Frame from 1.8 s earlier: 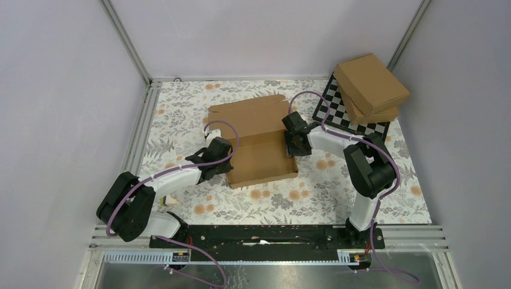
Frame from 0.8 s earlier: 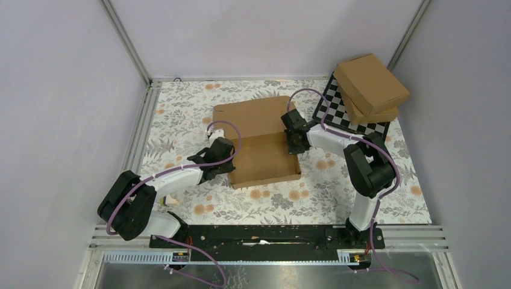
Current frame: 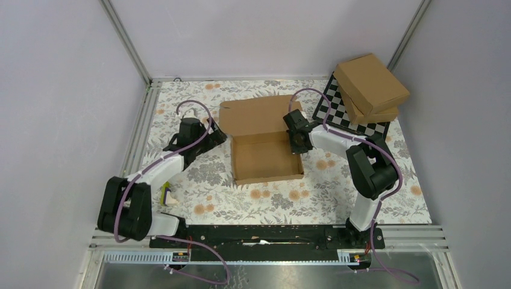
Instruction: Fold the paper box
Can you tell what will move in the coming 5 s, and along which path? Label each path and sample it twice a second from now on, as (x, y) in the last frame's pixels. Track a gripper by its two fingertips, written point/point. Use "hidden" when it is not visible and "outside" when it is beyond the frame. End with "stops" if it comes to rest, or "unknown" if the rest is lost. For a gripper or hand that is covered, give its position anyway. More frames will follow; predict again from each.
brown cardboard box: (262, 140) (262, 140) (263, 140) (266, 140) (271, 138) (275, 139) (277, 141) (278, 142) (279, 140) (279, 139) (281, 143)
robot's left gripper: (209, 145)/(226, 136) (216, 122)/(227, 112) (228, 114)/(228, 114) (232, 113)/(232, 113) (235, 132)/(235, 132) (239, 133)/(239, 133) (240, 134)/(240, 134) (241, 134)/(241, 134) (242, 135)/(242, 135) (243, 134)/(243, 134) (246, 132)/(246, 132)
robot's right gripper: (299, 152)/(299, 152) (298, 152)/(298, 152) (298, 152)/(298, 152) (301, 154)/(301, 154) (298, 151)/(307, 150) (297, 150)/(313, 150) (303, 149)/(324, 151) (316, 124)/(337, 127) (309, 107)/(327, 105) (310, 113)/(313, 113) (314, 126)/(315, 126)

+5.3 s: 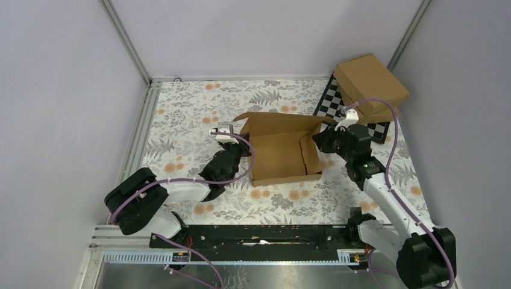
brown cardboard box: (284, 148) (282, 144) (284, 152) (285, 153) (287, 149) (289, 145) (286, 143) (288, 145) (288, 146) (281, 150) (274, 157)
robot's left gripper: (249, 133)/(249, 133) (252, 127)/(252, 127) (243, 152)/(255, 152) (223, 164)/(245, 164) (262, 116)/(284, 129) (279, 140)/(292, 155) (284, 150)/(291, 159) (280, 162)/(292, 172) (239, 148)/(255, 147) (242, 147)/(253, 145) (235, 147)/(247, 144)
robot's right gripper: (313, 136)/(314, 136) (311, 140)/(312, 140) (314, 155)/(314, 155) (315, 156)/(316, 156) (315, 157)/(316, 157) (315, 159)/(316, 159) (311, 154)/(325, 153) (309, 141)/(328, 142) (310, 132)/(327, 137) (308, 142)/(315, 143) (301, 159)/(317, 161)

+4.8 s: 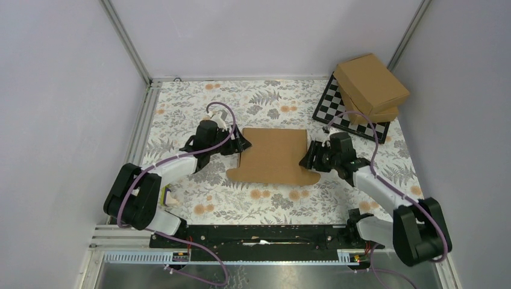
brown cardboard box: (274, 157) (274, 157) (274, 157) (274, 157) (273, 184) (278, 181) (284, 177) (286, 177) (284, 174) (295, 158) (301, 152)
robot's left gripper: (239, 146)/(250, 144) (220, 146)/(237, 142) (211, 163)/(228, 155) (219, 182)/(233, 173) (221, 183)/(235, 172) (220, 179)/(234, 169) (216, 176)/(230, 165) (223, 180)/(235, 168) (229, 178)/(240, 167) (231, 175)/(239, 168) (277, 156)/(281, 154)
robot's right gripper: (300, 162)/(311, 164) (307, 141)/(327, 147) (289, 122)/(308, 125) (278, 130)/(293, 129) (288, 159)/(301, 161) (294, 162)/(310, 162) (296, 158)/(304, 159) (308, 157)/(316, 159) (310, 159)/(312, 160) (315, 159)/(316, 159) (313, 162)/(313, 163)

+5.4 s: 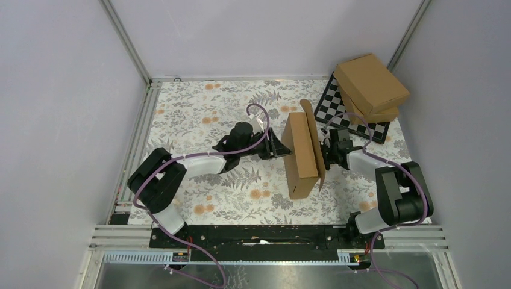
brown cardboard box: (303, 153) (302, 154) (301, 154) (300, 155) (299, 155) (297, 162) (294, 169) (294, 170) (295, 168) stops
robot's left gripper: (287, 153)/(291, 152) (285, 157)/(290, 156) (284, 157)/(289, 156) (283, 158)/(288, 157) (285, 159)/(289, 158) (254, 132)/(261, 129) (261, 113)/(269, 121) (271, 113)/(277, 123) (279, 122)/(279, 122) stops
robot's right gripper: (303, 166)/(304, 167) (308, 158)/(312, 159) (316, 138)/(334, 142) (291, 140)/(312, 141) (289, 155)/(312, 152) (294, 164)/(311, 158) (292, 173)/(307, 164) (291, 174)/(306, 165) (291, 171)/(308, 161) (289, 165)/(309, 154) (293, 161)/(307, 154)

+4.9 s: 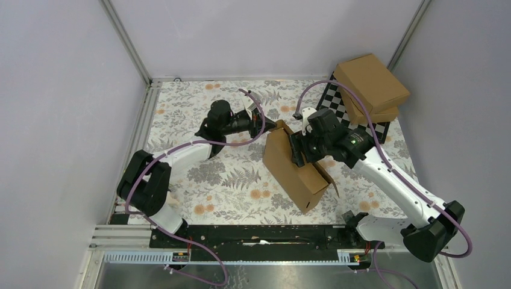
brown cardboard box: (297, 166) (297, 166) (298, 166) (298, 166) (299, 167) (295, 161) (287, 154) stops
robot's left gripper: (277, 124)/(277, 124) (279, 124)/(279, 124) (280, 123)/(280, 123) (277, 126)/(277, 126) (278, 129)/(278, 129) (266, 130)/(266, 130) (250, 128)/(250, 128) (250, 130)/(250, 130) stops
robot's right gripper: (292, 160)/(308, 153) (294, 162)/(307, 155) (294, 162)/(307, 155) (294, 162)/(311, 153) (301, 164)/(325, 156) (301, 161)/(325, 156) (288, 136)/(313, 134) (316, 152)/(338, 152) (323, 154)/(329, 153) (322, 152)/(323, 152) (322, 152)/(323, 152)

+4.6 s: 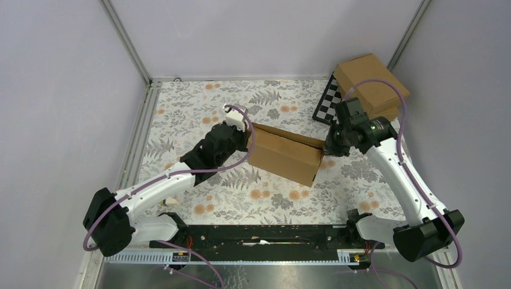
robot's left gripper: (251, 132)/(251, 132) (251, 132)/(251, 132) (252, 132)/(252, 132) (252, 133)/(252, 133) (252, 133)/(252, 133) (252, 134)/(252, 134) (252, 134)/(252, 134) (252, 134)/(252, 134) (252, 136)/(252, 136) (243, 140)/(252, 142) (257, 118)/(257, 118)
robot's right gripper: (323, 152)/(323, 152) (323, 154)/(323, 154) (322, 156)/(323, 156) (318, 160)/(326, 162) (323, 162)/(323, 162) (319, 163)/(327, 166) (318, 151)/(337, 154) (310, 139)/(328, 139) (307, 150)/(312, 149) (304, 154)/(311, 154) (304, 155)/(311, 154)

